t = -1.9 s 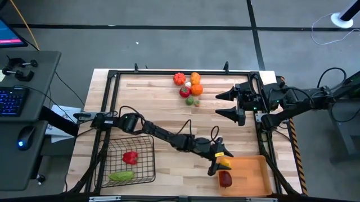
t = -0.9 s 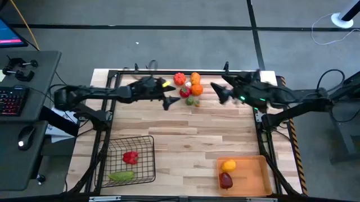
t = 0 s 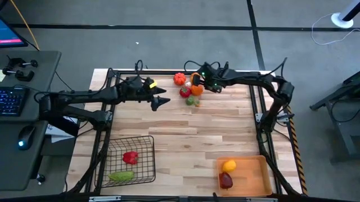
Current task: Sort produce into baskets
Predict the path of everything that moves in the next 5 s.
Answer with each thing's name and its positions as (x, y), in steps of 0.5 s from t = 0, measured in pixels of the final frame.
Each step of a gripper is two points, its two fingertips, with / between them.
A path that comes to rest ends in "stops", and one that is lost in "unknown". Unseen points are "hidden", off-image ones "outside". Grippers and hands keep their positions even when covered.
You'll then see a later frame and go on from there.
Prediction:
round orange: (196, 90) (196, 90) (199, 89) hidden hidden hidden (247, 181) (258, 185) (252, 183) stops
robot's left gripper: (167, 91)/(170, 99) (165, 95)/(169, 103) (165, 95)/(168, 104) (163, 95)/(167, 103) (162, 95)/(167, 102) (162, 95)/(167, 102) (162, 95)/(167, 102) (162, 96)/(168, 101) (163, 82)/(163, 89) (158, 77)/(159, 83) (158, 79)/(159, 85)
robot's right gripper: (194, 84)/(206, 89) (192, 87)/(203, 93) (194, 89)/(203, 92) (208, 108)/(217, 103) (237, 166)/(246, 158) (244, 180)/(254, 173) (241, 181)/(252, 170) (214, 136)/(225, 129) (184, 95)/(195, 93) (178, 92)/(189, 87) (180, 97)/(191, 92)

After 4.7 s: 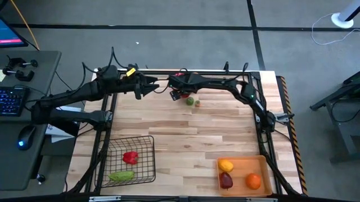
red fruit with green top: (184, 92) hidden hidden (160, 115) (164, 130) (198, 130) hidden (244, 174) (243, 175) stops
robot's left gripper: (158, 79)/(159, 85) (158, 79)/(159, 85) (157, 79)/(157, 86) (138, 63)/(133, 71) (140, 63)/(137, 70) (149, 69)/(147, 75) (156, 71)/(156, 77) (156, 72)/(156, 77) (156, 71)/(156, 77) (155, 68)/(155, 72) (162, 86)/(166, 89)
robot's right gripper: (179, 94)/(190, 89) (180, 95)/(190, 90) (177, 94)/(184, 88) (147, 128)/(149, 118) (162, 130)/(161, 119) (220, 151)/(223, 141) (245, 180)/(255, 176) (239, 177)/(249, 172) (239, 181)/(248, 174) (231, 174)/(242, 168) (202, 115)/(211, 115)

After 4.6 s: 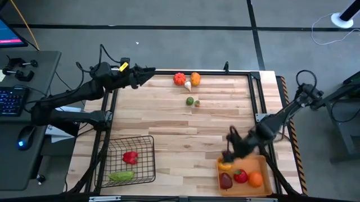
oblong yellow-orange vegetable: (195, 79) (195, 79) (195, 79) (195, 79) (196, 79) (196, 80) (195, 76) (210, 103) (229, 149) (246, 168) (224, 162)
robot's left gripper: (155, 69)/(156, 72) (161, 89)/(165, 92) (156, 79)/(161, 82) (155, 78)/(160, 79) (151, 82)/(157, 88) (151, 83)/(156, 89) (151, 83)/(156, 90) (160, 86)/(163, 92) (165, 98)/(168, 102) stops
robot's right gripper: (222, 162)/(233, 159) (199, 103)/(209, 105) (193, 78)/(204, 80) (190, 72)/(202, 71) (190, 77)/(202, 78) (191, 79)/(202, 81) (190, 77)/(198, 76) (204, 103)/(212, 99) (229, 154)/(235, 147) (245, 175)/(249, 166) (228, 170)/(231, 162)

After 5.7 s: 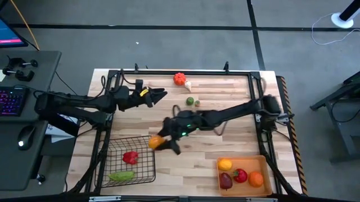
oblong yellow-orange vegetable: (156, 142) (141, 149) (140, 148) (141, 168) (142, 170) (143, 169) (143, 166) stops
robot's left gripper: (165, 90)/(167, 93) (160, 97)/(165, 100) (152, 94)/(160, 96) (153, 93)/(160, 97) (157, 86)/(164, 88) (175, 71)/(183, 75) (176, 69)/(185, 73) (177, 66)/(186, 71) (175, 77)/(184, 83) stops
robot's right gripper: (155, 148)/(154, 140) (141, 157)/(140, 146) (139, 155)/(137, 142) (141, 140)/(141, 125) (177, 102)/(183, 86) (193, 103)/(202, 90) (192, 117)/(202, 106) (188, 117)/(198, 106) stops

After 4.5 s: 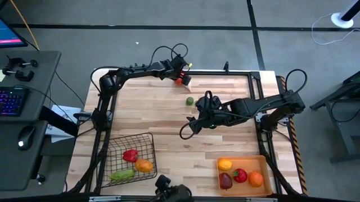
small red-orange pumpkin: (179, 79) (181, 79) (174, 94) (167, 110) (162, 126) (150, 144) (136, 153) (138, 152) (140, 151) stops
robot's left gripper: (177, 74)/(186, 78) (176, 75)/(185, 81) (175, 78)/(181, 83) (174, 86)/(179, 92) (156, 130)/(157, 137) (143, 151)/(143, 158) (132, 150)/(135, 158) (132, 147)/(136, 158) (134, 117)/(140, 127) (135, 107)/(144, 116) (135, 108)/(143, 117)
robot's right gripper: (188, 117)/(198, 106) (187, 116)/(198, 105) (187, 116)/(197, 105) (194, 105)/(206, 93) (208, 88)/(220, 78) (207, 89)/(219, 79) (207, 89)/(219, 79) (194, 94)/(205, 87) (186, 83)/(198, 78) (179, 86)/(190, 82) (180, 87)/(191, 83)

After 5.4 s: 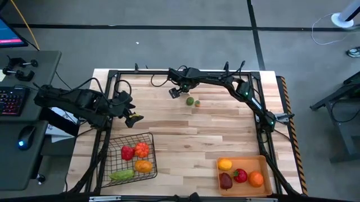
white garlic: (185, 89) (185, 89) hidden hidden hidden hidden hidden (138, 153) (133, 172) stops
robot's left gripper: (136, 107)/(143, 117) (135, 107)/(143, 116) (135, 107)/(143, 116) (135, 107)/(143, 116) (135, 107)/(143, 116) (135, 103)/(144, 111) (134, 97)/(144, 106) (135, 94)/(146, 101) (135, 92)/(146, 98) (138, 89)/(148, 97) (145, 90)/(154, 99)
robot's right gripper: (178, 94)/(187, 89) (179, 91)/(189, 86) (182, 90)/(189, 86) (182, 94)/(189, 91) (182, 87)/(185, 85) (184, 108)/(186, 104) (149, 137)/(150, 132) (134, 158)/(133, 150) (160, 142)/(158, 130) (185, 106)/(192, 99) (184, 99)/(193, 96)

